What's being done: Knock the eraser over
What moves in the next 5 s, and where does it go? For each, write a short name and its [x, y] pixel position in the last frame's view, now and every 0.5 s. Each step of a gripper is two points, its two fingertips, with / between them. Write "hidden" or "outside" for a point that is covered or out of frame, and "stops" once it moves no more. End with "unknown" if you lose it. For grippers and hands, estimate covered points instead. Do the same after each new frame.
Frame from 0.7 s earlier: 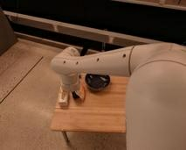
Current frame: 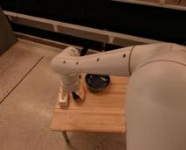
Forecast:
robot's right gripper: [65, 99]/[83, 97] [65, 99]/[83, 97] [65, 99]/[83, 97] [65, 99]/[83, 97] [64, 90]/[81, 93] [64, 90]/[81, 94] [63, 90]/[81, 94] [61, 99]/[80, 95] [61, 110]/[77, 97] [63, 115]/[72, 97] [62, 115]/[66, 96]

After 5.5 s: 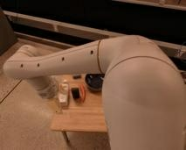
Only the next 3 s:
black block eraser: [76, 93] [76, 93] hidden [76, 93] [76, 93] [76, 93] [75, 88]
robot's right gripper: [62, 115]/[65, 96] [60, 108]/[61, 91] [68, 116]/[70, 101] [78, 116]/[79, 105] [76, 111]/[76, 103] [76, 99]/[75, 88] [76, 97]/[74, 84]

